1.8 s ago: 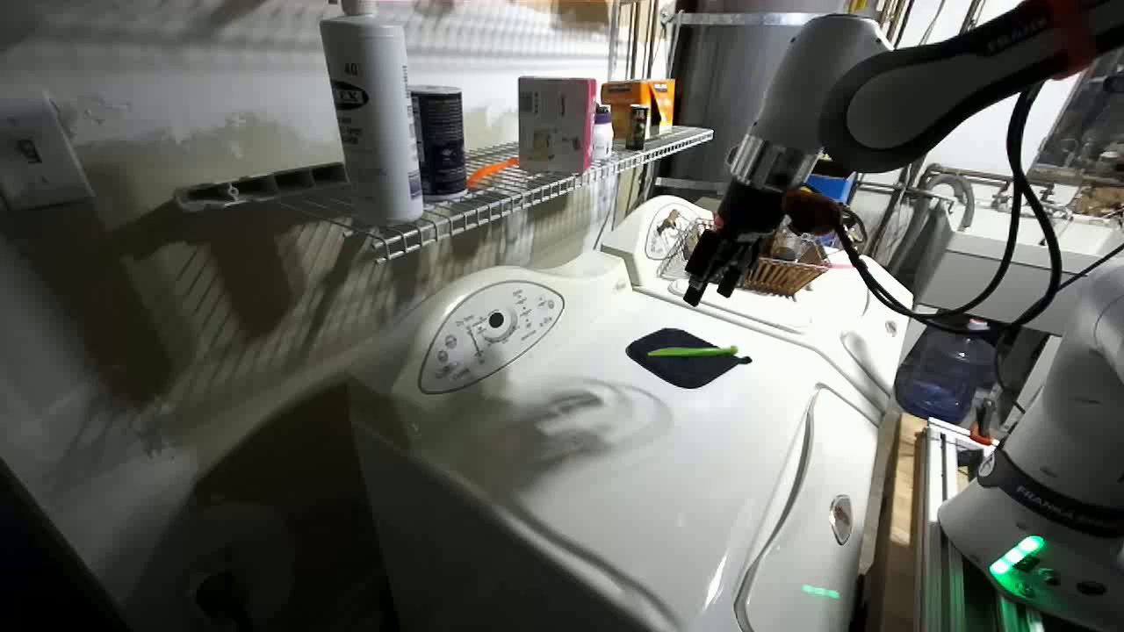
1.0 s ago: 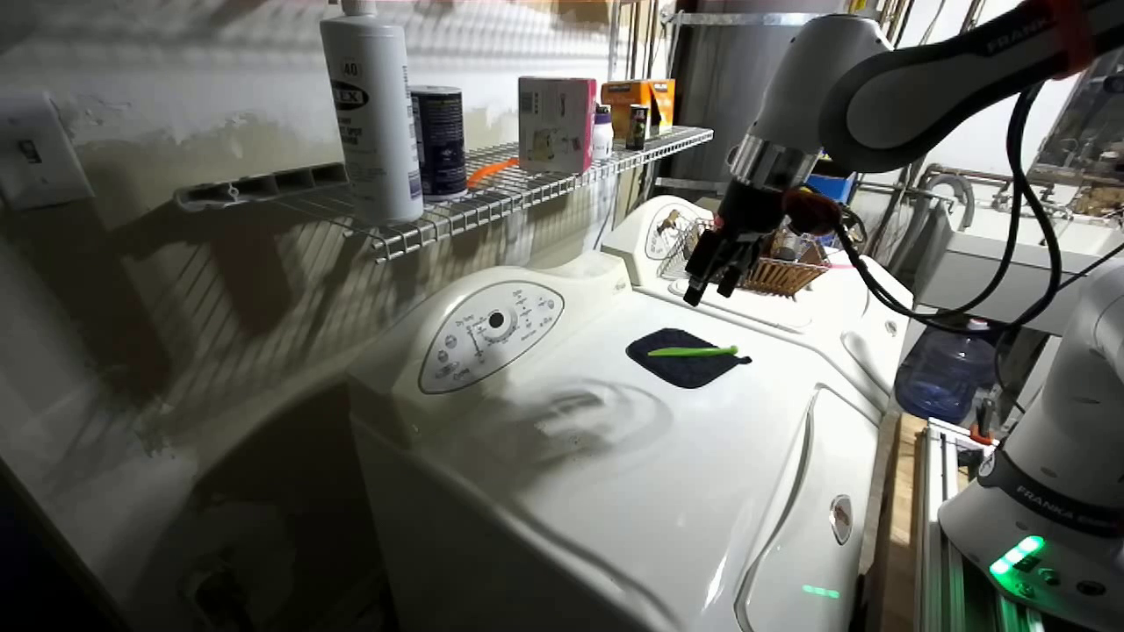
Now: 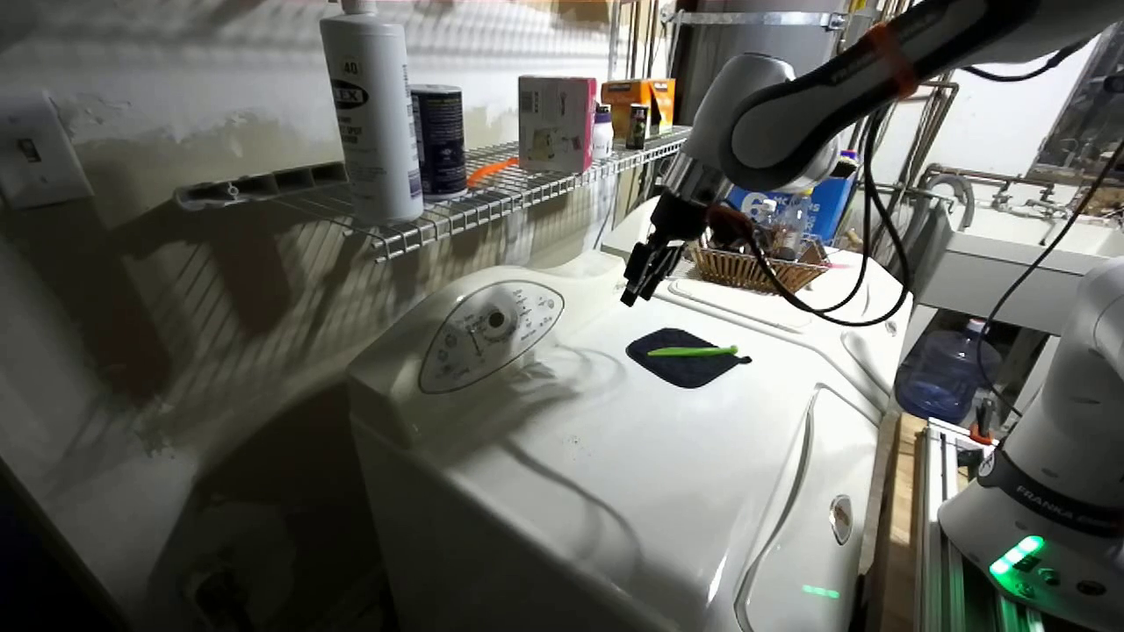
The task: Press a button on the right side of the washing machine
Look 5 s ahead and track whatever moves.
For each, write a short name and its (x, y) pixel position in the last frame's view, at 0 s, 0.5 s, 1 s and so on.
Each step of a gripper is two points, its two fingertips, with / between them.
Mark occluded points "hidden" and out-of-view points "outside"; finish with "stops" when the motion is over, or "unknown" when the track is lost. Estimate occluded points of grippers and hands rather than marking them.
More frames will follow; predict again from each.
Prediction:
gripper: (646, 297)/(628, 303) (603, 301)/(600, 302) (577, 301)/(577, 302) (572, 316)/(572, 316) (566, 322)/(566, 322) stops

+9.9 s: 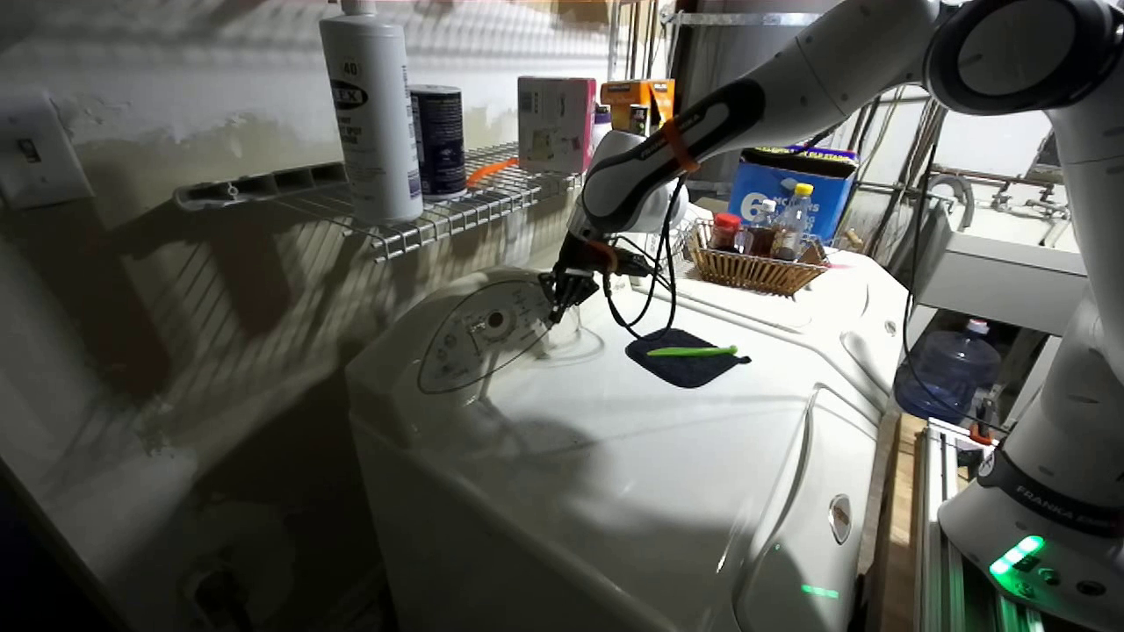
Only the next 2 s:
gripper: (555, 321)/(555, 321) (554, 321)/(553, 321) (561, 332)/(556, 333) (617, 324)/(597, 334) (651, 251)/(624, 267)

